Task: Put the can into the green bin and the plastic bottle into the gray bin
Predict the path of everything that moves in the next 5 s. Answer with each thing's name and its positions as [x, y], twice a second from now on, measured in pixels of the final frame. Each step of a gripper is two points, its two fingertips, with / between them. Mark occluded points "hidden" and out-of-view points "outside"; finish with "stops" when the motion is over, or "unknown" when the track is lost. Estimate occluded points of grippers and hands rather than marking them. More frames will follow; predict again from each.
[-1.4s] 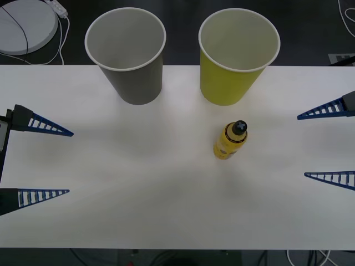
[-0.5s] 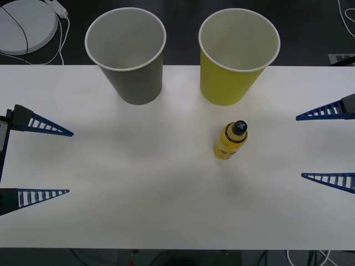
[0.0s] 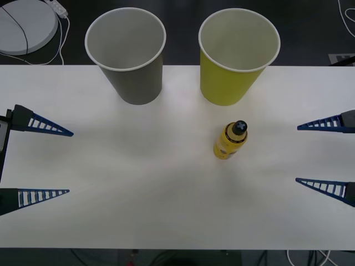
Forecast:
robot's right gripper: [297, 178]/[300, 131] [291, 173]/[302, 134] [281, 171]/[297, 136] [268, 174]/[286, 142] [251, 171]/[269, 141] [240, 163]/[259, 133] [225, 159]/[244, 131] [219, 154]/[238, 126] [214, 152]/[234, 124] [216, 148]/[229, 129] [220, 141]/[224, 135]

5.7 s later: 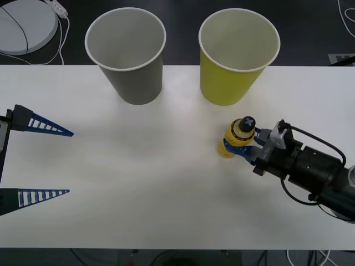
yellow plastic bottle with black cap: [236, 137] [247, 133] [262, 125] [275, 112] [287, 98] [288, 84] [287, 64] [277, 48] [267, 32] [232, 21] [208, 13]
robot's right gripper: [226, 136]/[230, 130] [235, 131]/[239, 125] [252, 125]/[255, 118] [262, 112]/[265, 105] [271, 96]/[275, 89] [269, 82]/[273, 76] [268, 60]/[273, 54] [274, 33]/[278, 28] [244, 6]/[248, 2] outside outside

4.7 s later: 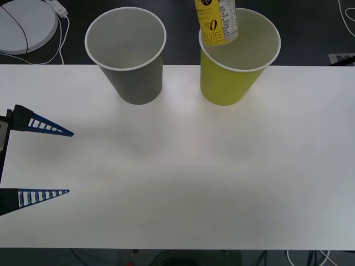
yellow plastic bottle with black cap: [217, 16] [199, 11] [175, 11] [154, 11] [137, 11] [129, 12] [122, 13] [120, 20] [123, 32] [125, 45] [125, 50]

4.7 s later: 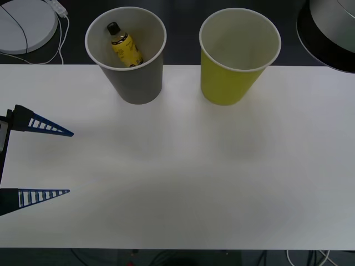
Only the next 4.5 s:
robot's right gripper: outside outside [110, 7]/outside [136, 21]/outside [161, 44]/[178, 12] [185, 71]/[197, 33] [214, 104]/[219, 58] [242, 140]/[243, 86] [258, 164]/[257, 108] [270, 178]/[265, 122]

